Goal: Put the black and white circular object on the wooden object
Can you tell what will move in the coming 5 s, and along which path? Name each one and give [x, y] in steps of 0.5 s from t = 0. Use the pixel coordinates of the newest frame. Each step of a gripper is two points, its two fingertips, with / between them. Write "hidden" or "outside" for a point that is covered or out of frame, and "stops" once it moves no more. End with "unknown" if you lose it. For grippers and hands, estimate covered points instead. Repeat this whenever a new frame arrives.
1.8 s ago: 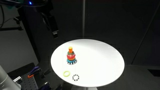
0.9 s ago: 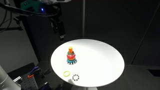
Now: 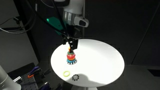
gripper: [70, 53]/[64, 45] [72, 54]/[66, 46] [74, 58]/[67, 51] [77, 68]/[70, 60] [77, 75]/[70, 67] [78, 80]/[71, 73] [80, 80]/[74, 74] [80, 79]/[73, 73] [80, 80]/[74, 73] [79, 80]/[73, 74] [78, 80]/[73, 75]

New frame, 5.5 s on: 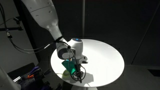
black and white striped ring: [76, 77] [77, 69] [78, 61] [77, 52] [75, 48] [74, 46] [72, 45] [71, 46] [70, 47] [70, 48] [70, 51]
gripper: [78, 79]/[74, 75] [80, 74]/[76, 69] [80, 63]/[76, 60] [79, 54]/[75, 51] [77, 48]/[73, 45] [76, 47]/[72, 43] [74, 47]/[71, 44] [74, 49]/[70, 45] [72, 48]/[69, 45] [72, 49]/[68, 46] [74, 52]/[69, 49]

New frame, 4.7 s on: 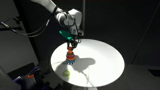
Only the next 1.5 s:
black and white striped ring: [70, 49] [69, 53] stops
gripper: [72, 50]/[68, 47] [74, 52]/[69, 48] [74, 51]/[68, 47] [74, 47]/[68, 43]

